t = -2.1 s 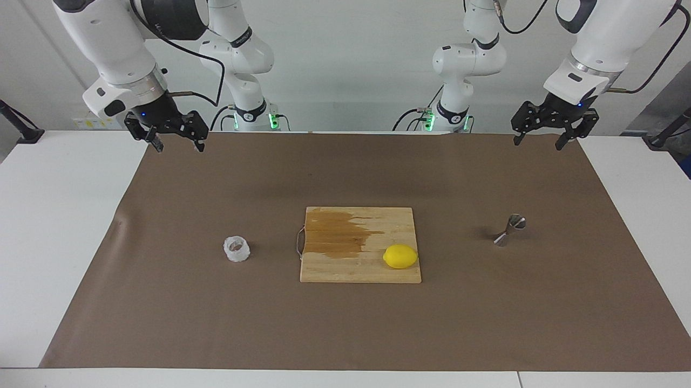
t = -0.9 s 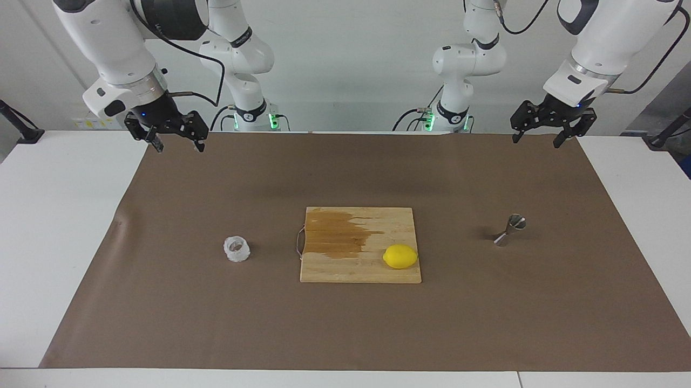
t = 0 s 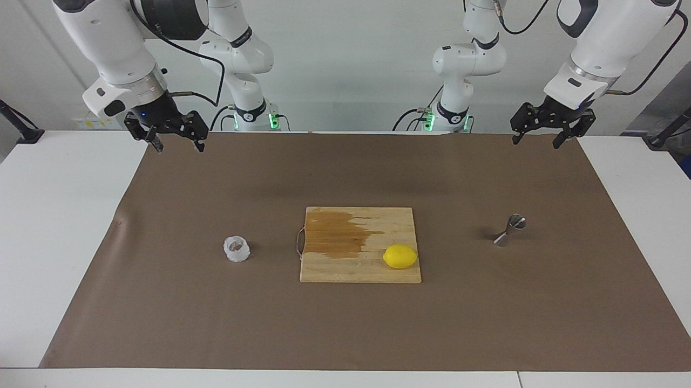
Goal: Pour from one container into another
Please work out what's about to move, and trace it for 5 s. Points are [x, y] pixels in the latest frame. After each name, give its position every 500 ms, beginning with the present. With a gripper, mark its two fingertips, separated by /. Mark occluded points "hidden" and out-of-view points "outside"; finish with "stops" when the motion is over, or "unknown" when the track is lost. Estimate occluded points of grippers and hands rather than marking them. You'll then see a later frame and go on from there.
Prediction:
robot's left gripper: [517, 151]/[551, 149] [526, 174]/[545, 162] [530, 194]/[528, 175] [544, 213]/[522, 191] [539, 219]/[511, 199] [535, 225]/[507, 206] [528, 229]/[499, 211] [532, 230]/[503, 212] [531, 230]/[505, 215] [527, 230]/[507, 218] [526, 230]/[510, 221]

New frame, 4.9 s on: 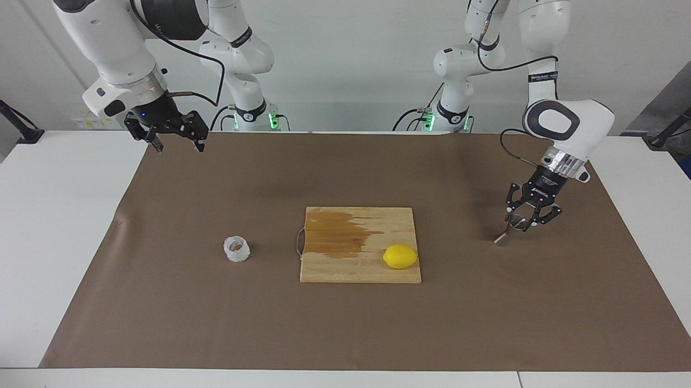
metal jigger: [510, 230] [510, 230] [508, 230] [506, 230] [505, 231] [505, 231] [507, 230] [486, 226] [464, 224] [441, 224] [396, 219]
robot's left gripper: [526, 230]/[509, 220] [525, 230]/[510, 221] [522, 230]/[506, 221] [522, 230]/[506, 221] [522, 230]/[506, 220] [523, 230]/[507, 220] [523, 229]/[507, 219] [501, 228]/[486, 215] [478, 226]/[464, 213] [430, 221]/[417, 209] [376, 212]/[364, 199]

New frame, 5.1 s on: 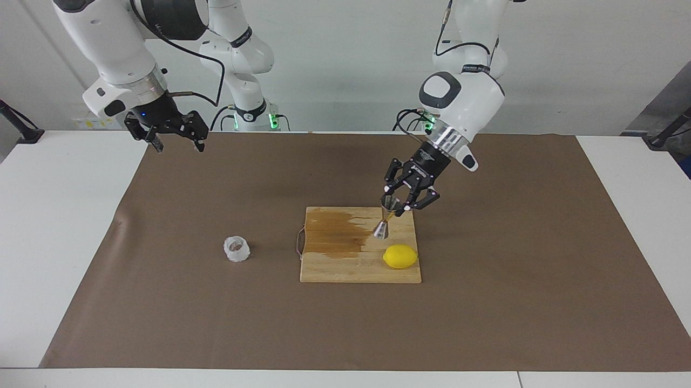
metal jigger: [385, 218] [333, 227] [322, 232] stops
robot's left gripper: [367, 213]/[355, 200] [331, 229]/[321, 217] [328, 231]/[319, 220] [330, 231]/[321, 220] [331, 232]/[321, 220] [336, 233]/[320, 214] [341, 226]/[323, 204] [367, 218]/[357, 195] [388, 222]/[395, 201] [430, 219]/[447, 203] [495, 203]/[520, 194]

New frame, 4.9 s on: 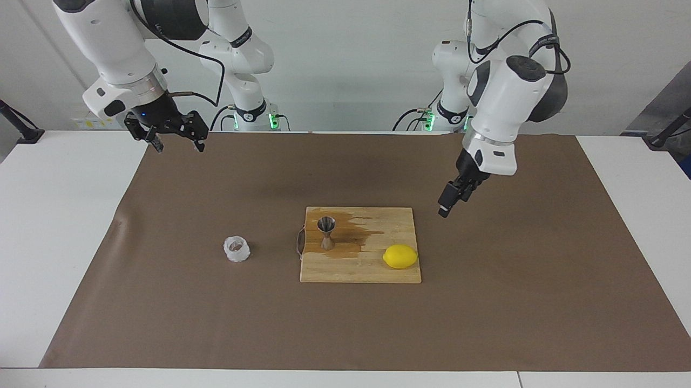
robot's left gripper: [483, 206]/[507, 195] [531, 197]/[561, 194] [563, 176]/[598, 177] [578, 141]/[617, 142] [543, 138]/[582, 141] [530, 140]/[568, 143] [532, 137]/[570, 139] stops
robot's right gripper: [162, 149]/[200, 149] [162, 149]/[200, 149] [162, 147]/[201, 145] [151, 175]/[188, 160] [155, 220]/[181, 194] [191, 250]/[208, 222] [211, 261]/[225, 234] [225, 262]/[237, 235] [232, 264]/[243, 236] [235, 264]/[246, 238] [237, 263]/[245, 242]

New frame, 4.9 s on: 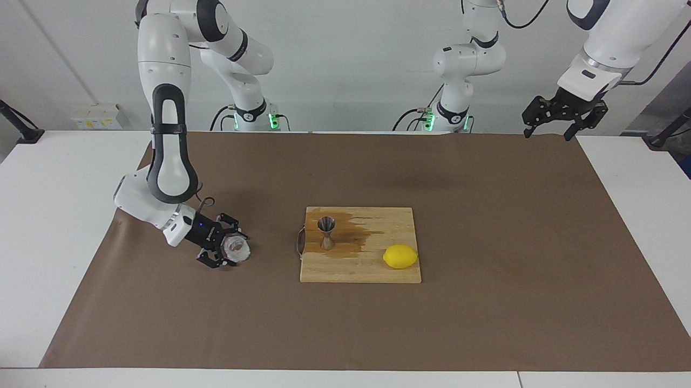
small clear glass cup: [236, 249] [239, 248] [246, 248] [259, 243] [290, 231] [304, 227] [308, 225] [310, 224] [312, 223] stops
robot's right gripper: [235, 264]/[245, 240] [240, 259]/[245, 245] [247, 262]/[253, 247] [268, 252]/[273, 236] [287, 245]/[292, 229] [297, 241]/[301, 226] [300, 238]/[303, 224] stops

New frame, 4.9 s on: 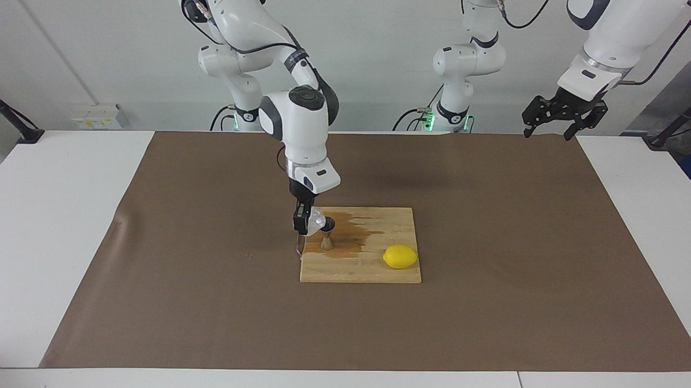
small clear glass cup: [315, 222] [314, 221] [314, 218] [311, 219] [291, 222] [256, 225] [224, 226] [217, 228] [225, 239] [242, 247] [241, 249]
robot's right gripper: [303, 234]/[306, 222] [302, 234]/[306, 221] [300, 230]/[306, 218] [301, 232]/[308, 219] [286, 232]/[297, 219] [247, 242]/[260, 228] [220, 238]/[232, 224] [214, 245]/[226, 231] [234, 256]/[245, 243] [240, 260]/[249, 247] [233, 264]/[250, 240]

